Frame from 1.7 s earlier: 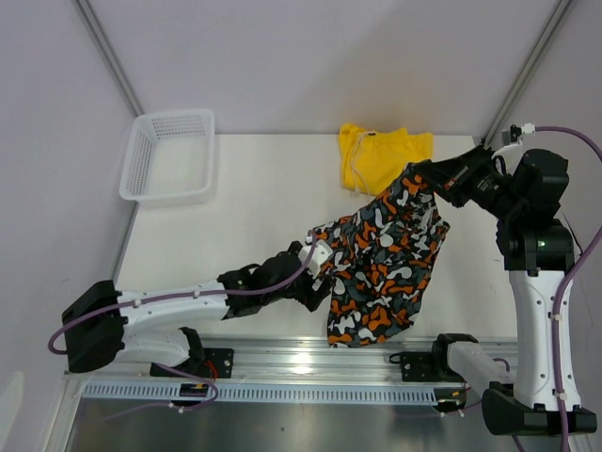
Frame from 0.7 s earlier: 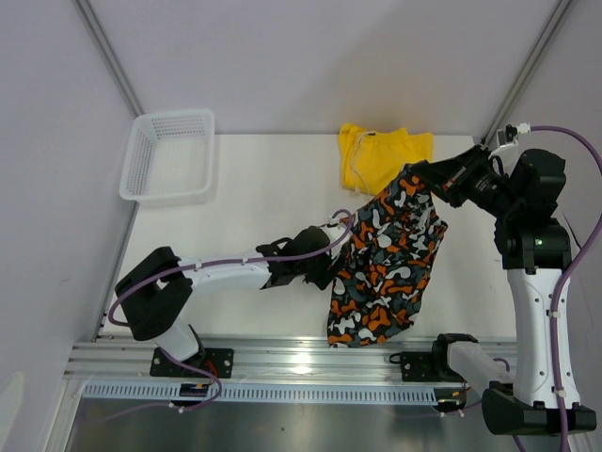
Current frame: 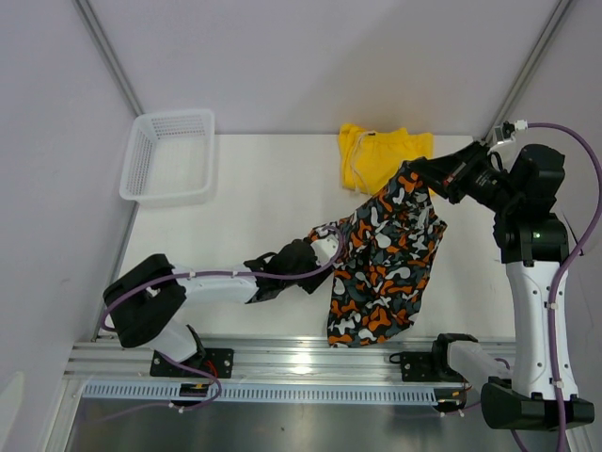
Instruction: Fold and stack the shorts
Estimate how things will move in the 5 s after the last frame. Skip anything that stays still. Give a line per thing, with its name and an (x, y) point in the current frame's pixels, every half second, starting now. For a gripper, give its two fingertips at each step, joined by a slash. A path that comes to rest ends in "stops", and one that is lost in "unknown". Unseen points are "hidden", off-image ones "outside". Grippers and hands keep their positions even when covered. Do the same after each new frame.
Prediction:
orange camouflage shorts: (384, 261) (383, 261) (382, 263) (355, 264) (335, 263) (318, 258) (304, 238) (306, 222) (340, 258) (324, 270) (313, 244)
robot's left gripper: (310, 260)/(323, 275) (317, 262)/(323, 270) (310, 259)/(310, 259) (278, 228)/(278, 228) (202, 248)/(202, 248) (236, 204)/(236, 204) (220, 157)/(220, 157) (154, 224)/(154, 224) (244, 190)/(244, 190) (238, 235)/(238, 235) (202, 230)/(211, 223)
robot's right gripper: (411, 166)/(411, 166) (414, 164)/(414, 164) (418, 167)/(418, 167) (423, 161)/(423, 161) (442, 203)/(442, 203) (404, 161)/(404, 161) (381, 97)/(381, 97) (468, 162)/(468, 162) (372, 149)/(372, 149) (345, 174)/(345, 174) (310, 131)/(312, 133)

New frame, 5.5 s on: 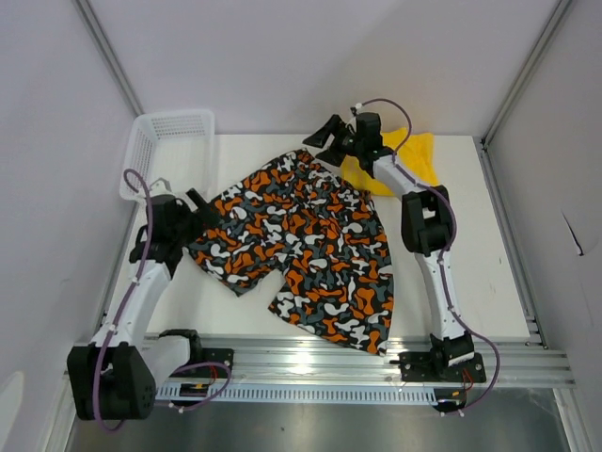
orange camouflage shorts: (303, 246) (303, 246) (303, 246) (303, 246) (303, 246) (303, 246) (303, 246) (303, 247) (302, 252) (306, 261) (313, 268)
robot's left gripper: (192, 230)/(217, 213) (245, 236)/(272, 229) (262, 241)/(290, 238) (274, 283)/(301, 285) (259, 302)/(285, 301) (272, 296)/(293, 295) (277, 294)/(298, 294) (278, 302)/(290, 303) (282, 309)/(282, 309) (272, 323)/(272, 323) (269, 323)/(288, 322)
robot's right gripper: (305, 142)/(317, 155) (356, 173)/(373, 181) (372, 256)/(389, 260) (366, 278)/(383, 280) (376, 241)/(388, 245) (365, 204)/(377, 210) (365, 196)/(379, 204) (366, 195)/(369, 197) (371, 197)/(371, 197) (393, 212)/(393, 212) (407, 228)/(407, 228)

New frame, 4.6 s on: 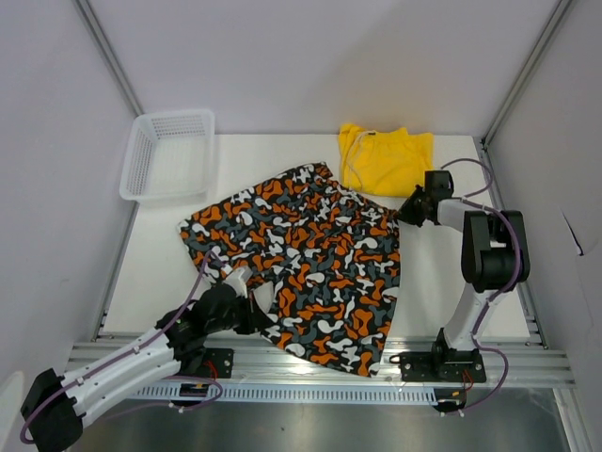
orange camouflage shorts: (308, 263) (314, 269) (317, 277) (314, 284) (307, 290) (302, 293) (302, 293) (302, 293) (302, 292) (304, 288) (306, 286)
robot's left gripper: (272, 323)/(272, 323) (268, 322)/(288, 321) (264, 318)/(288, 316) (251, 295)/(279, 292) (230, 273)/(261, 265) (229, 272)/(257, 261) (223, 267)/(249, 254) (222, 264)/(248, 252) (215, 267)/(240, 253) (196, 267)/(220, 249) (193, 265)/(211, 247)
robot's right gripper: (397, 216)/(397, 216) (406, 229)/(406, 229) (418, 241)/(418, 241) (423, 254)/(423, 254) (394, 261)/(394, 261) (397, 254)/(411, 264) (347, 193)/(365, 197) (336, 212)/(362, 209) (342, 215)/(361, 210) (354, 211)/(360, 209) (354, 208)/(360, 207)

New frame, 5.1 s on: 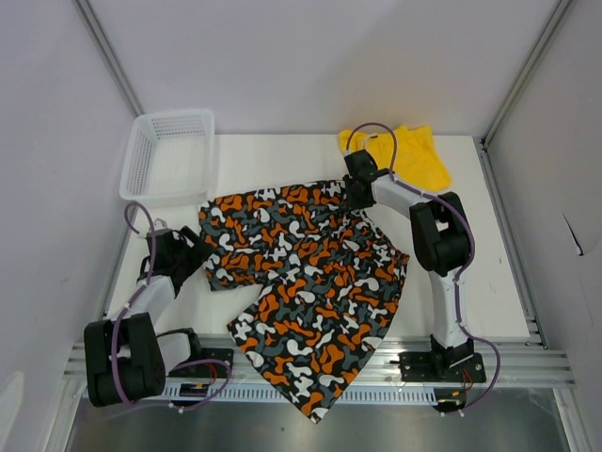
robot's left gripper: (194, 265)/(212, 248) (216, 274)/(230, 261) (228, 279)/(237, 271) (234, 282)/(238, 279) (224, 277)/(224, 277) (213, 281)/(215, 280) (205, 282)/(229, 265) (213, 256)/(240, 243) (263, 272)/(295, 280) (278, 315)/(304, 341) (292, 359)/(311, 394)
robot's right gripper: (354, 208)/(360, 207) (355, 205)/(360, 205) (355, 204)/(360, 204) (355, 204)/(360, 204) (357, 203)/(362, 203) (359, 200)/(367, 201) (362, 208)/(386, 212) (397, 227)/(422, 239) (405, 260)/(421, 272) (410, 261)/(421, 271) (416, 262)/(416, 262)

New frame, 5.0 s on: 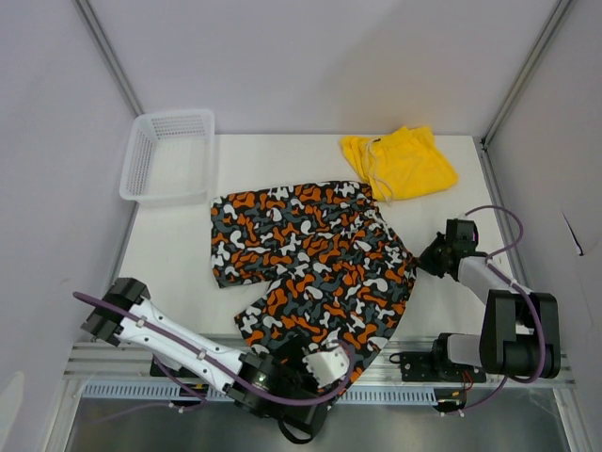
orange camouflage shorts: (314, 284) (314, 284) (314, 284) (316, 285) (321, 286) (320, 281) (309, 264) (298, 244) (292, 232) stops
robot's left gripper: (292, 356)/(312, 391) (313, 396)/(328, 430) (319, 399)/(332, 426) (319, 402)/(326, 415) (324, 413)/(324, 413) (318, 384)/(318, 384) (264, 285)/(264, 285) (232, 230)/(232, 230) (221, 221)/(221, 221) (216, 227)/(223, 224) (210, 228)/(237, 221)
robot's right gripper: (417, 262)/(417, 262) (415, 262)/(415, 262) (414, 262)/(414, 262) (414, 262)/(414, 262) (421, 264)/(421, 264) (430, 246)/(430, 246) (421, 201)/(421, 201) (399, 168)/(399, 168) (374, 155)/(374, 155) (358, 142)/(360, 149) (361, 144)/(378, 161)

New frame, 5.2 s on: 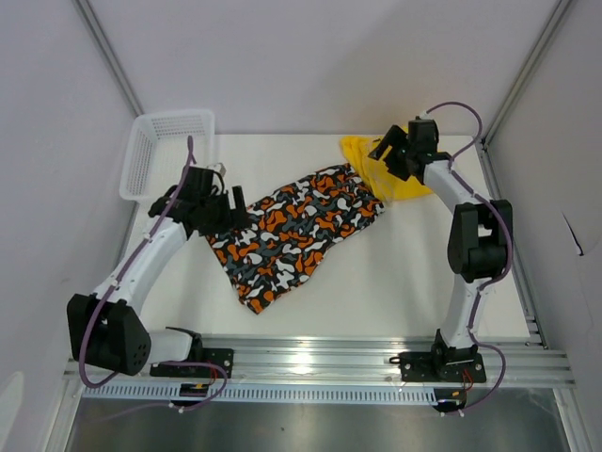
orange camouflage shorts: (290, 231) (290, 231) (288, 232) (287, 234) (288, 237) (289, 238) (289, 238) (289, 239) (285, 246) (281, 260) (275, 273)
robot's left gripper: (223, 230)/(250, 225) (241, 253)/(267, 249) (244, 268)/(268, 264) (236, 270)/(259, 264) (221, 253)/(244, 244) (216, 252)/(240, 244) (216, 250)/(239, 243) (216, 250)/(238, 242) (215, 248)/(236, 241) stops
robot's right gripper: (370, 157)/(388, 170) (370, 209)/(388, 219) (367, 212)/(375, 217) (374, 224)/(374, 224) (373, 264)/(392, 271) (370, 249)/(388, 255) (364, 232)/(380, 237) (359, 234)/(365, 237) (361, 261)/(361, 261) (351, 293)/(351, 293) (336, 351)/(336, 351)

